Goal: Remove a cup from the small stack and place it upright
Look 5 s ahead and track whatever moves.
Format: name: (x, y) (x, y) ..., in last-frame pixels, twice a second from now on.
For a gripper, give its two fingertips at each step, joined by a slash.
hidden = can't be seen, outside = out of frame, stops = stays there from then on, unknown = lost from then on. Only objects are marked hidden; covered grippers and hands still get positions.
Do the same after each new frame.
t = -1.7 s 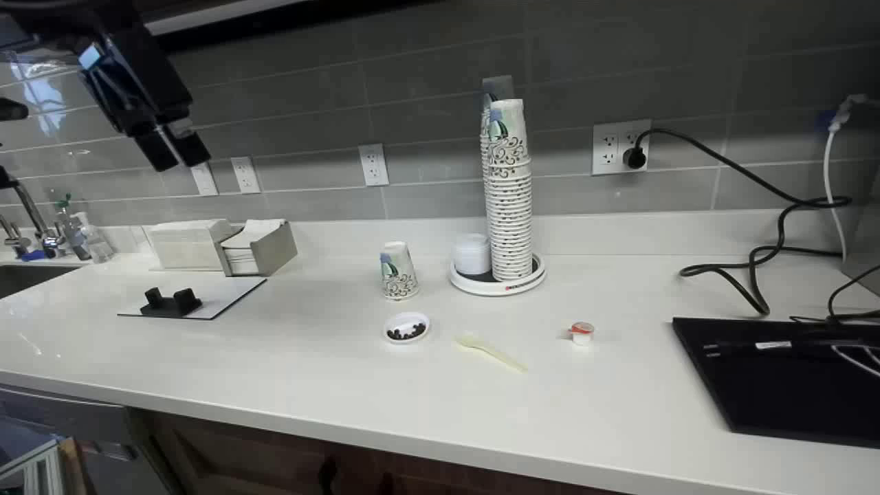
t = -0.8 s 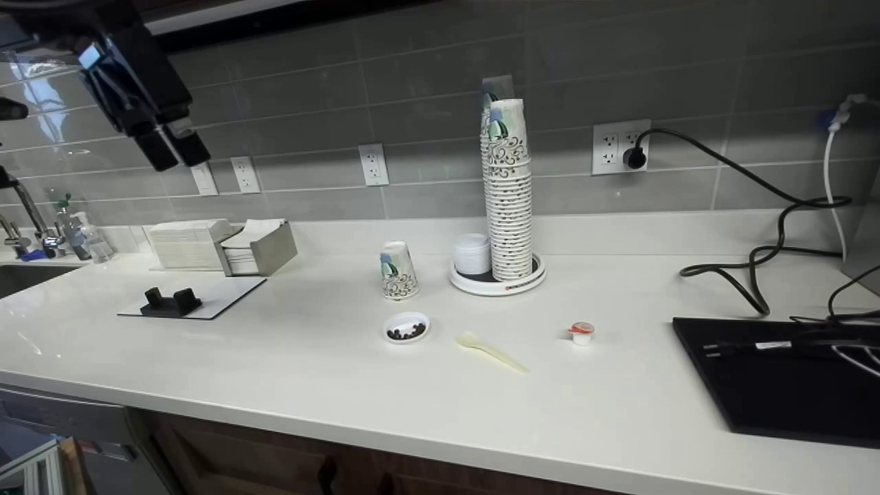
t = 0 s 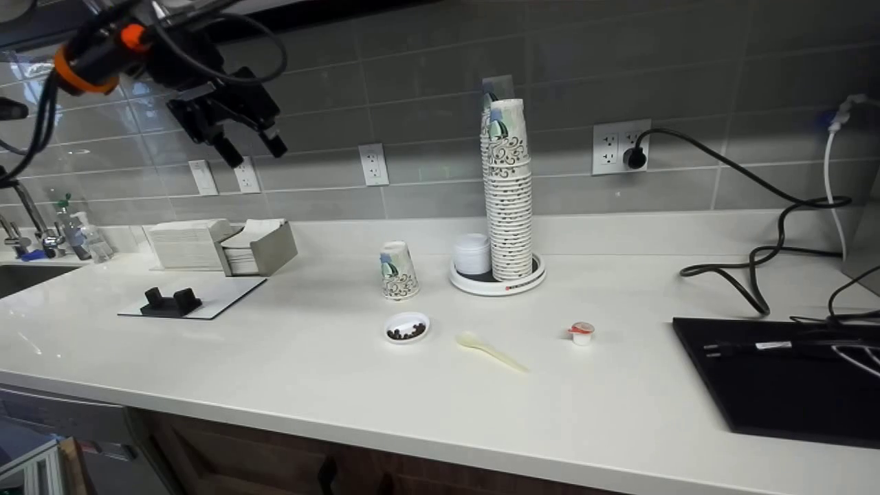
patterned paper cup: (399, 271) (399, 271) (399, 271) (399, 271) (399, 271) (399, 271) (399, 271) (401, 270) (401, 258) (400, 246) (392, 229)
gripper: (281, 153)/(242, 163) (319, 181)/(280, 186) (352, 199)/(316, 199) (372, 212)/(338, 211) (382, 232)/(350, 230) (385, 243)/(367, 242) (388, 245)/(374, 245) (383, 245)/(382, 245) (383, 241)/(382, 241) (381, 224)/(380, 224) (374, 208)/(373, 208)

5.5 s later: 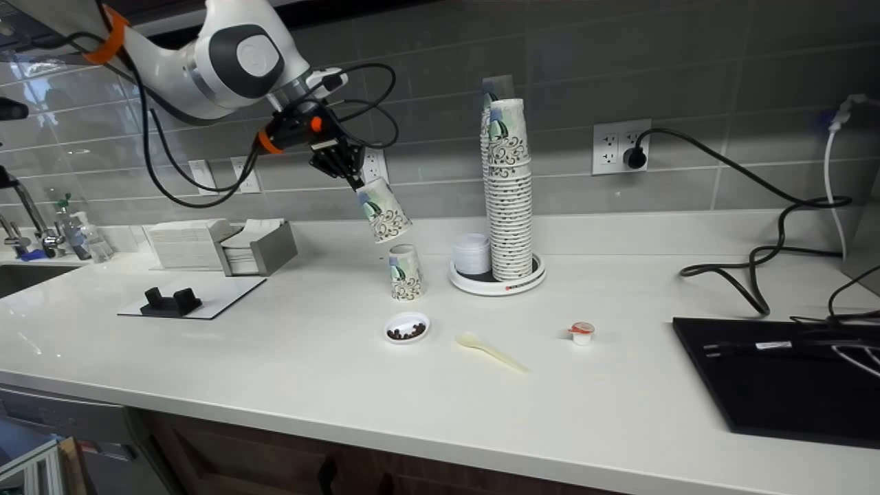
patterned paper cup: (384, 212) (343, 220) (325, 243) (320, 260) (317, 275) (326, 285) (335, 294) (347, 297) (352, 297) (349, 300) (339, 310)
gripper: (361, 189)/(361, 189) (321, 199)/(320, 199) (306, 221)/(305, 222) (278, 244)/(277, 245) (295, 259)/(294, 259) (306, 271)/(305, 271) (310, 282)/(309, 283) (321, 268)/(304, 278) (329, 251)/(293, 266) (328, 271)/(290, 279) (325, 259)/(284, 264)

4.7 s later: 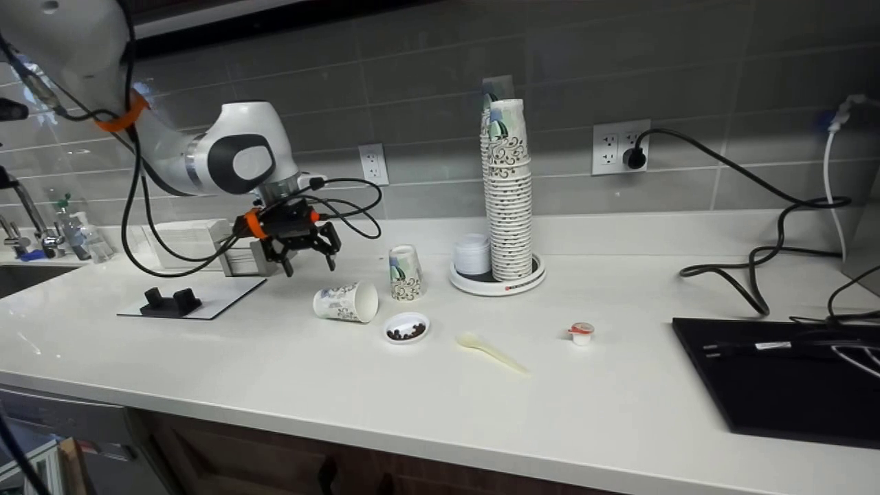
patterned paper cup: (346, 302) (331, 317) (308, 336) (289, 348) (289, 348) (304, 339) (323, 325) (329, 319) (335, 314) (333, 314) (326, 316)
gripper: (332, 268)/(293, 274) (317, 245)/(276, 249) (316, 243)/(275, 246) (291, 280)/(248, 271) (283, 309)/(250, 290) (284, 332)/(262, 309) (319, 329)/(293, 309) (345, 318)/(315, 301) (357, 304)/(324, 289) (358, 298)/(324, 281) (341, 313)/(310, 289)

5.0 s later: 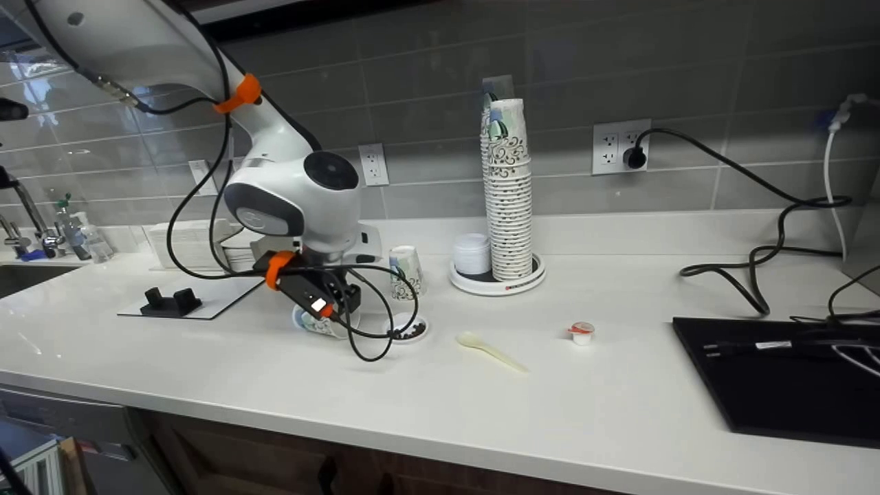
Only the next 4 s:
patterned paper cup: (326, 316) (325, 311) (329, 294) (314, 288) (307, 278) (332, 271) (349, 280) (357, 285) (357, 285)
gripper: (341, 313)/(310, 289) (333, 311)/(315, 296) (319, 288)/(318, 287) (298, 282)/(298, 282) (292, 276)/(292, 276) (325, 273)/(325, 273) (343, 283)/(343, 283) (357, 275)/(342, 277) (345, 249)/(318, 252)

